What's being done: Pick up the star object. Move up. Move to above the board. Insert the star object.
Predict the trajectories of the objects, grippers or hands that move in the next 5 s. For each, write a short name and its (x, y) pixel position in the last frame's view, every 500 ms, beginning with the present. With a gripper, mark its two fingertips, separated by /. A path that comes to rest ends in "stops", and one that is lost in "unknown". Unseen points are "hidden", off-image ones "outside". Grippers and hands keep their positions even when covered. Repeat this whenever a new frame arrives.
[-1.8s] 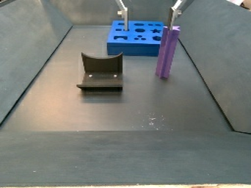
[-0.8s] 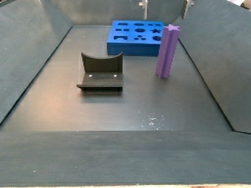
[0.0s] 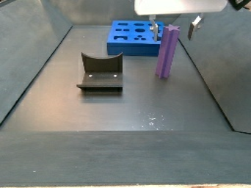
purple star peg: (167, 52) (170, 50) (171, 50) (171, 45) (172, 32) (171, 15) (169, 5) (163, 2) hidden hidden hidden
gripper: (157, 40)/(187, 38) (165, 42)/(178, 41) (166, 41)/(179, 40) (166, 38)/(179, 38) (169, 21)/(184, 20) outside outside outside outside outside outside

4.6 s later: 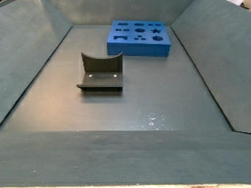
purple star peg: hidden hidden (153, 7) (155, 12) (158, 14) (158, 13) (158, 14) (158, 14) (152, 18) (152, 20) (151, 22)
blue board with shaped holes: (138, 38) (138, 38) (138, 38) (138, 38) (138, 38) (138, 38) (138, 38) (139, 38) (135, 38) (134, 39) (133, 40)
gripper: outside outside outside outside (155, 1)/outside outside (153, 1)/outside (154, 1)/outside (148, 10)/(158, 9) (146, 11)/(156, 10) (147, 14)/(157, 13)

